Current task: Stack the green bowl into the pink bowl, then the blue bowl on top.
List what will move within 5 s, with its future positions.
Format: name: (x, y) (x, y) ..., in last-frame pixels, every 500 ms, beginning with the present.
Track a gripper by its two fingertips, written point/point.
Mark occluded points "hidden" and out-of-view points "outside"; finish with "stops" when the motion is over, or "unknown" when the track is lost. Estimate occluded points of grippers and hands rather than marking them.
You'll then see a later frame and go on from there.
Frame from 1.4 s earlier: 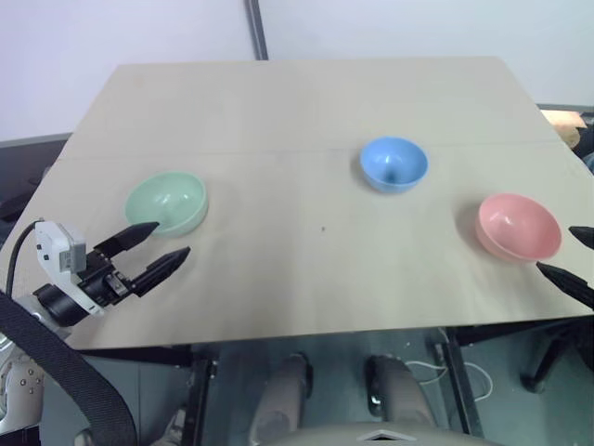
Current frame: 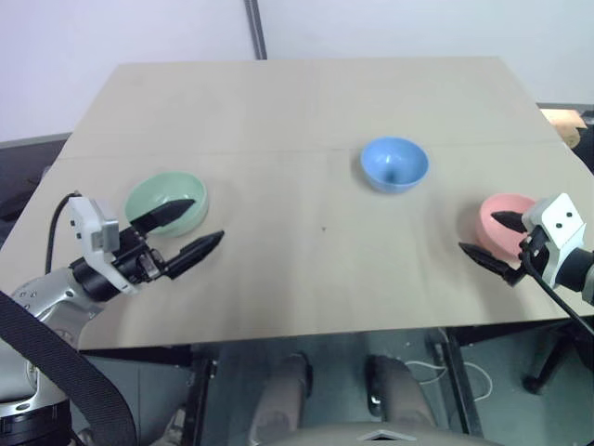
pink bowl: (518, 228) (471, 226) (412, 224) (359, 213) (338, 208) stops
green bowl: (165, 203) (165, 203) (165, 203) (165, 203) (165, 203) (165, 203) (152, 202) (251, 168) (330, 180) (332, 197) (333, 203)
left gripper: (195, 201)/(224, 232) (211, 218)/(224, 264) (209, 228)/(216, 279) (207, 221)/(222, 267) (186, 206)/(215, 244) (160, 211)/(195, 242) (163, 219)/(176, 233) (261, 197)/(270, 207) (311, 202)/(321, 220) (267, 188)/(285, 225) (239, 184)/(267, 225)
right gripper: (491, 215)/(459, 243) (453, 232)/(429, 251) (400, 244)/(385, 255) (351, 229)/(340, 262) (334, 209)/(323, 254) (345, 194)/(332, 241) (353, 196)/(338, 242) (383, 201)/(363, 243) (404, 194)/(382, 233) (401, 170)/(386, 209) (398, 172)/(389, 193)

